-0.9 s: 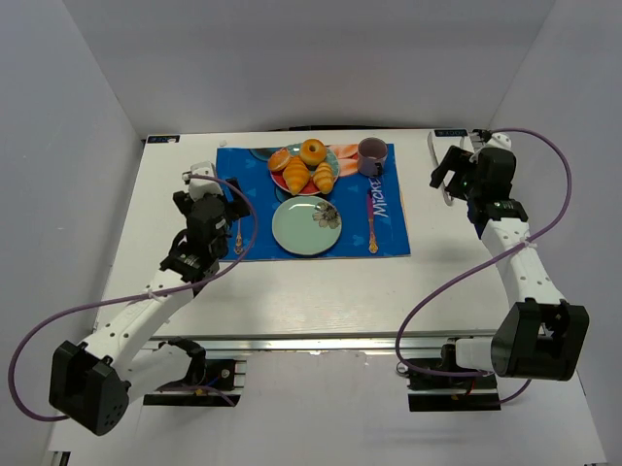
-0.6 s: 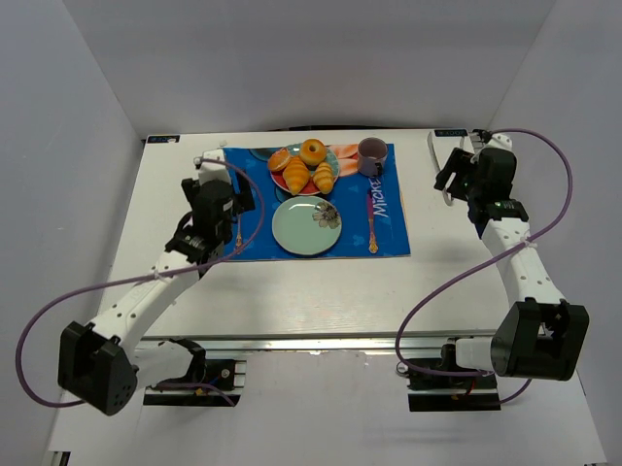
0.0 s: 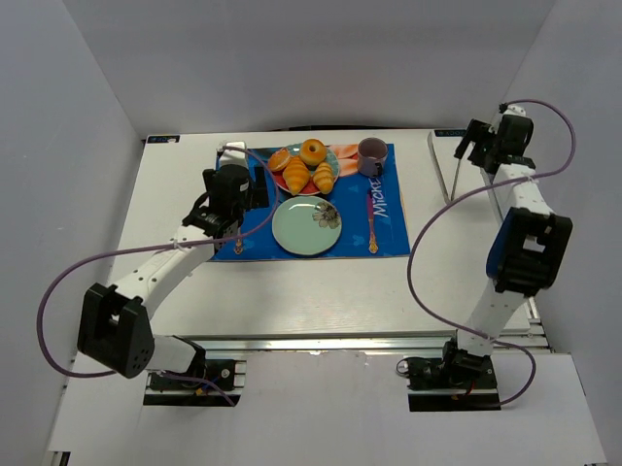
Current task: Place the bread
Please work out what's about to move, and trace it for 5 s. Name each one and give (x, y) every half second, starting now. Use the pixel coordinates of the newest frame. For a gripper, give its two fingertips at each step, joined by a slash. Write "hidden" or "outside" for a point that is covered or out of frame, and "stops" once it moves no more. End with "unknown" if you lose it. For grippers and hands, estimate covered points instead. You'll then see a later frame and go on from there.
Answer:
metal tongs: (447, 166) (447, 166) (445, 165) (445, 165) (445, 165) (444, 165) (440, 146) (397, 155) (345, 185) (341, 191) (342, 191)
robot's right gripper: (457, 150)/(484, 158) (446, 165)/(471, 169) (431, 172)/(456, 173) (435, 172)/(460, 175) (435, 173)/(458, 177) (438, 177)/(450, 179) (461, 137)/(476, 141) (378, 173)/(393, 172) (342, 194)/(359, 192) (339, 200)/(356, 197) (341, 201)/(351, 199)

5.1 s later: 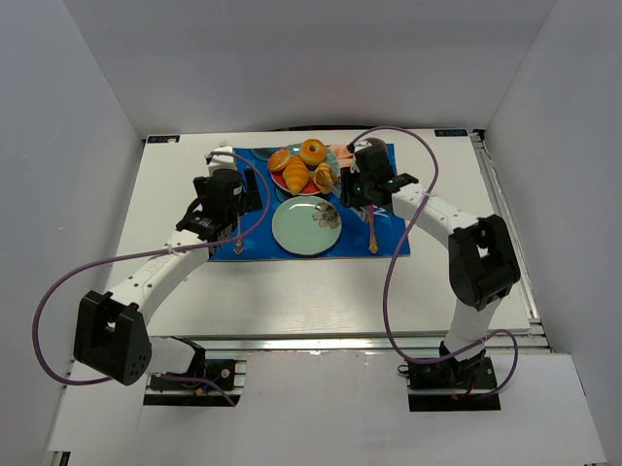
metal tongs: (342, 191) (348, 189) (338, 236) (336, 237) (335, 234) (372, 175) (431, 152) (443, 159) (439, 166) stops
small striped croissant: (324, 178) (322, 166) (306, 221) stops
robot's left gripper: (219, 198)/(252, 193) (220, 198)/(252, 193) (223, 197)/(255, 192) (223, 197)/(255, 192) (223, 197)/(255, 192) (224, 198)/(256, 193) (224, 200)/(256, 195) (225, 200)/(257, 196) (225, 201)/(257, 196) (223, 200)/(255, 195) (199, 201)/(232, 190)
robot's right gripper: (342, 200)/(351, 199) (351, 201)/(360, 198) (341, 246)/(348, 243) (339, 246)/(346, 243) (334, 246)/(351, 238) (371, 184)/(390, 180) (428, 157)/(446, 158) (437, 165)/(455, 168) (427, 175)/(452, 178) (449, 142)/(478, 150) (431, 198)/(457, 208)

